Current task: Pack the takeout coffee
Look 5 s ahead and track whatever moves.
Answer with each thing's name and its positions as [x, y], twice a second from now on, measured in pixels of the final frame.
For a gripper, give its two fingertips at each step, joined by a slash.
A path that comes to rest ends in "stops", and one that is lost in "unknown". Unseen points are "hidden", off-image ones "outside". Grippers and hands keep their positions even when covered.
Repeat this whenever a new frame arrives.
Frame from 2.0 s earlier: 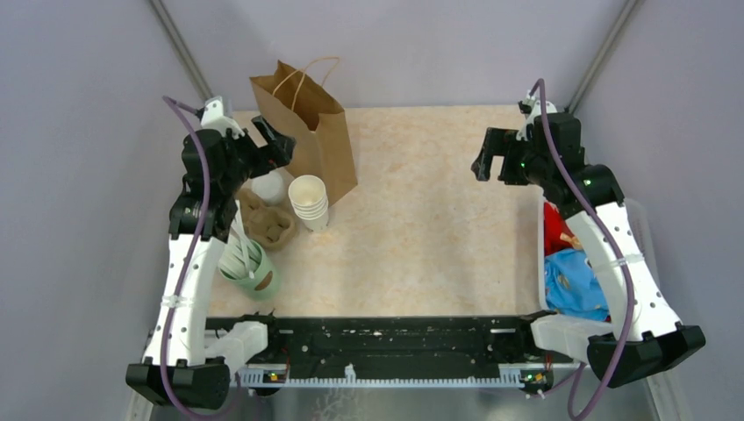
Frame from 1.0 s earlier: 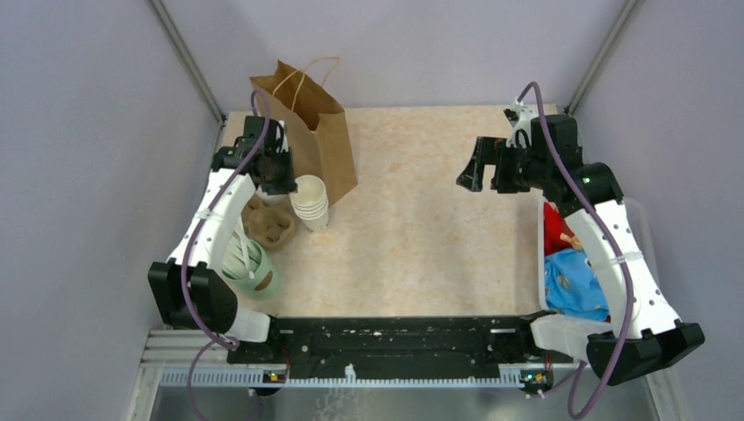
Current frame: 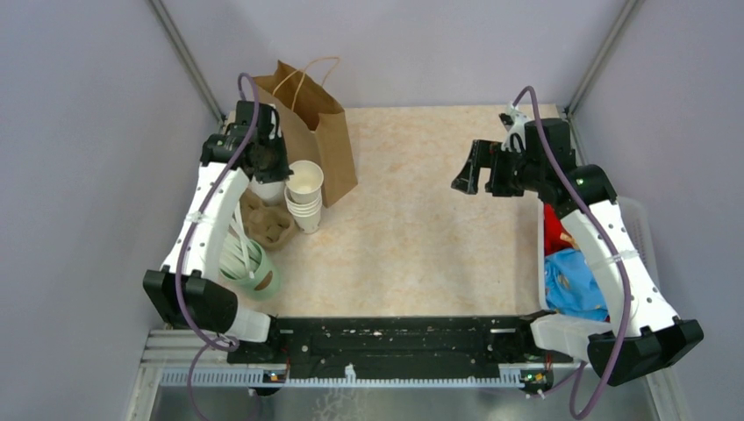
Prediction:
white paper cup: [305, 183] [364, 199] [419, 248] [430, 252] [437, 252] stops
robot's left gripper: [287, 178]/[287, 178] [335, 183]/[335, 183] [407, 242]/[407, 242] [408, 238]/[410, 239] [376, 208]/[407, 214] [252, 154]/[277, 144] [269, 169]/[283, 165] [276, 175]/[284, 173] [277, 176]/[283, 174] [281, 181]/[283, 180] [281, 181]/[282, 180]
robot's right gripper: [453, 184]/[485, 185] [455, 184]/[487, 185] [475, 183]/[511, 183] [476, 189]/[511, 190] [473, 191]/[508, 192] [467, 194]/[501, 193] [462, 195]/[496, 193] stops

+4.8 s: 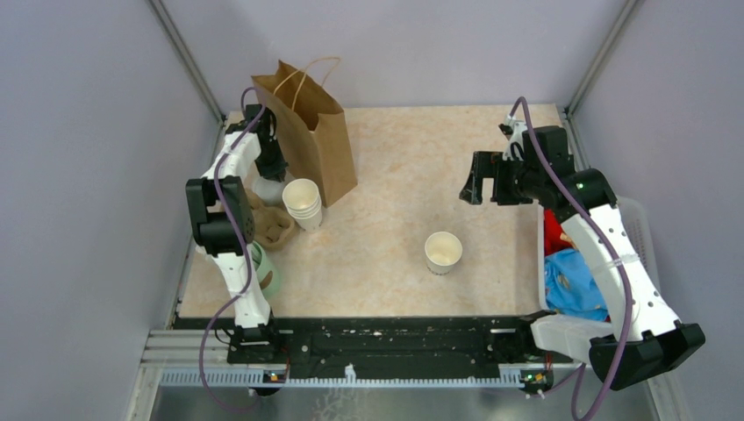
white plastic lid: [267, 186] [267, 186] [265, 184] [262, 181] [264, 182] [265, 184] [264, 185] [263, 186] [259, 181] [250, 166] [292, 143]
robot's left gripper: [281, 181]/[282, 180] [281, 180]/[281, 180] [278, 176]/[278, 176] [274, 172]/[274, 172] [274, 175]/[275, 175] [271, 171]/[278, 170] [277, 179]/[283, 177] [279, 180]/[279, 180] [272, 175]/[272, 175] [263, 156]/[263, 156] [273, 124]/[273, 124]
robot's right gripper: [461, 195]/[496, 194] [461, 195]/[495, 194] [461, 195]/[495, 194] [460, 195]/[494, 194] [460, 195]/[493, 194] [459, 195]/[493, 194] [459, 195]/[493, 194] [459, 195]/[492, 194] [458, 195]/[492, 194] [458, 194]/[491, 193] [446, 195]/[475, 197]

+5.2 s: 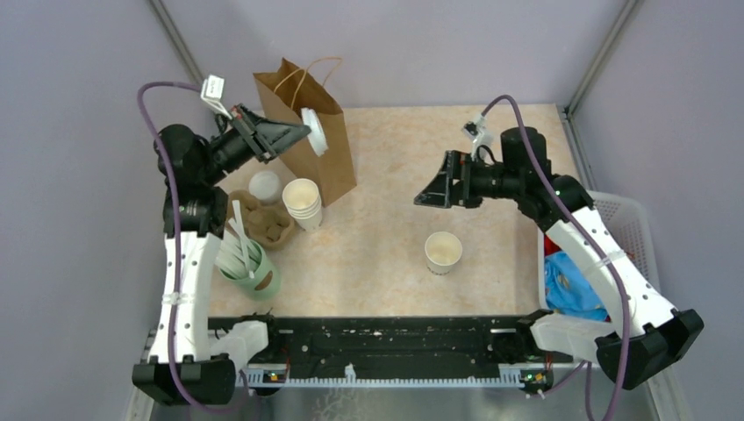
white plastic lid: [314, 131] [357, 162] [362, 167] [365, 171] [366, 173] [366, 173] [366, 176] [380, 189] [435, 236] [445, 245] [445, 245]
robot's left gripper: [309, 126]/[309, 126] [353, 154]/[353, 154] [357, 161]/[357, 161] [359, 164]/[359, 164] [360, 165]/[360, 165] [361, 166]/[361, 166] [361, 166]/[361, 166] [356, 171]/[362, 165] [338, 174]/[356, 171] stops
robot's right gripper: [415, 199]/[437, 199] [367, 178]/[380, 181] [364, 168]/[377, 175] [363, 168]/[375, 176] [363, 167]/[374, 175] [364, 167]/[374, 175] [364, 168]/[373, 175] [378, 185]/[393, 192] [430, 239]/[457, 233] [435, 244]/[462, 235] [432, 246]/[458, 236]

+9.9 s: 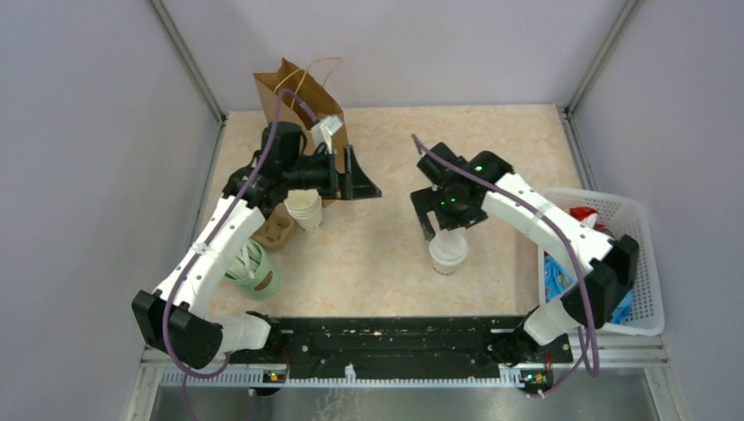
white paper cup: [448, 254] [448, 254] [448, 254] [447, 253] [443, 252] [438, 252] [438, 252] [437, 252] [437, 253] [436, 254] [431, 254]
white plastic lid: [449, 247] [449, 247] [448, 247] [448, 247] [444, 246] [438, 245] [438, 245] [437, 245] [437, 246] [436, 247] [431, 248]
robot's left gripper: [361, 193]/[381, 193] [416, 239]/[435, 236] [425, 242]/[441, 238] [430, 245]/[441, 242] [426, 248]/[434, 245] [419, 248]/[432, 245] [419, 238]/[434, 233] [420, 240]/[428, 237] [419, 233]/[436, 228] [424, 236]/[434, 233] [417, 240]/[424, 238]
robot's right gripper: [431, 236]/[466, 225] [460, 242]/[477, 252] [458, 244]/[468, 252] [460, 249]/[465, 252] [455, 245]/[459, 249] [452, 240]/[459, 247] [450, 234]/[457, 242] [449, 235]/[453, 241] [444, 241]/[459, 251] [441, 254]/[451, 262] [443, 255]/[449, 260]

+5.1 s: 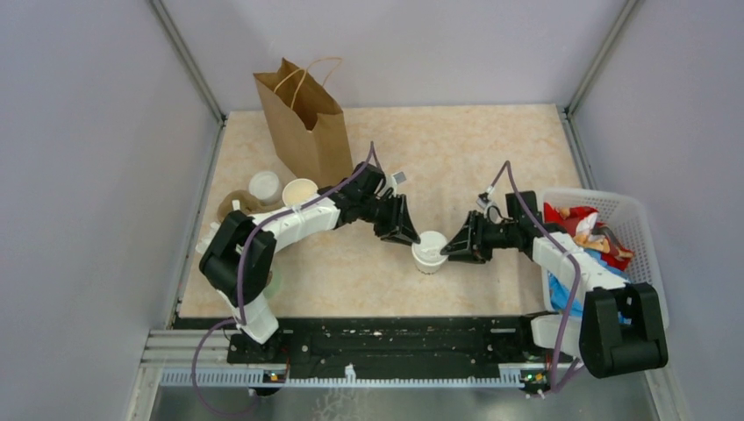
robot's left gripper: [412, 244]/[419, 242] [407, 243]/[422, 238] [408, 249]/[416, 246] [405, 247]/[417, 243] [403, 253]/[413, 249] [404, 254]/[412, 250] [396, 257]/[410, 252] [404, 256]/[415, 252] [401, 253]/[418, 247] [404, 252]/[416, 248] [372, 217]/[398, 213]
robot's right gripper: [443, 252]/[449, 257] [440, 240]/[452, 249] [440, 252]/[447, 259] [435, 243]/[447, 251] [438, 252]/[448, 260] [436, 262]/[445, 269] [436, 248]/[450, 255] [434, 260]/[443, 265] [433, 248]/[445, 256] [436, 249]/[447, 255] [421, 243]/[452, 236]

